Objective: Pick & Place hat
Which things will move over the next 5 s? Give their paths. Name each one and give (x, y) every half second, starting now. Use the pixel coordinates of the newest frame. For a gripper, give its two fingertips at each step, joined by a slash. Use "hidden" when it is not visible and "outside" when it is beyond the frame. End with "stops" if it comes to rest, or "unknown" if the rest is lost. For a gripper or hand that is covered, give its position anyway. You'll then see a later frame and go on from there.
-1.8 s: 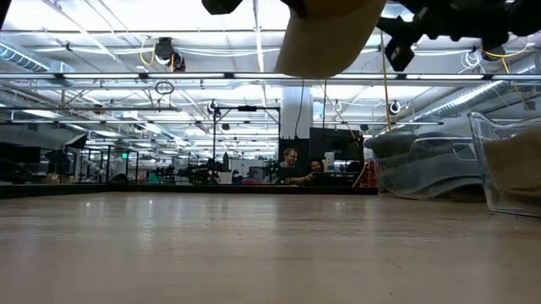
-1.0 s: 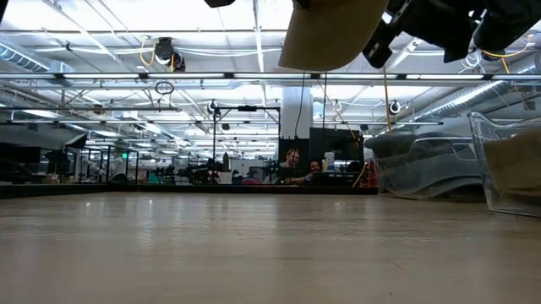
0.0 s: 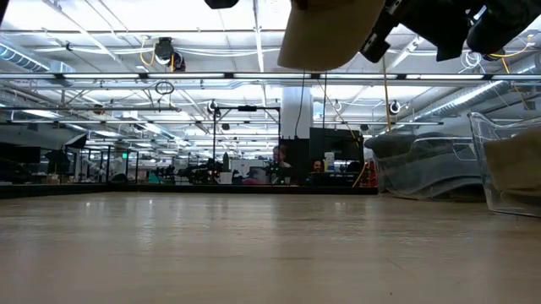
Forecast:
tan baseball cap: (335, 12) (336, 13) (333, 15) (352, 13) (366, 23) (398, 18) (435, 5) (473, 2) (498, 5) (513, 6) (527, 3)
robot's left gripper: (307, 0)/(306, 1) (308, 8)/(307, 8) (304, 14)/(302, 16) (309, 23)/(308, 25) outside outside outside outside outside outside (157, 21)/(151, 13)

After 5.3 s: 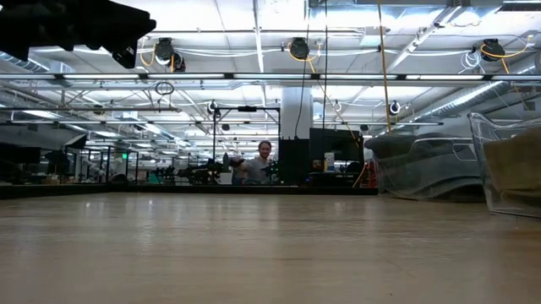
tan baseball cap: hidden hidden hidden (537, 53) (536, 74) (534, 95) (534, 106) stops
robot's right gripper: outside outside outside outside outside outside outside (441, 14)/(441, 15) (435, 29)/(434, 30) (452, 27)/(451, 28) (413, 71)/(413, 71)

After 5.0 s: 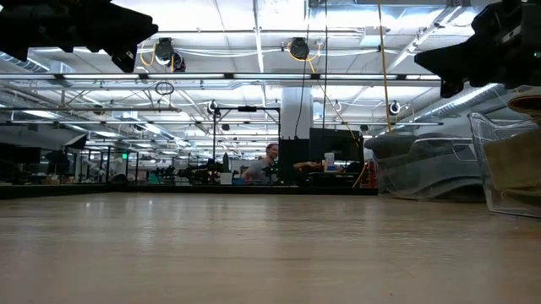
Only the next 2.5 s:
robot's right gripper: (413, 71)/(413, 71) (408, 86)/(408, 86) stops

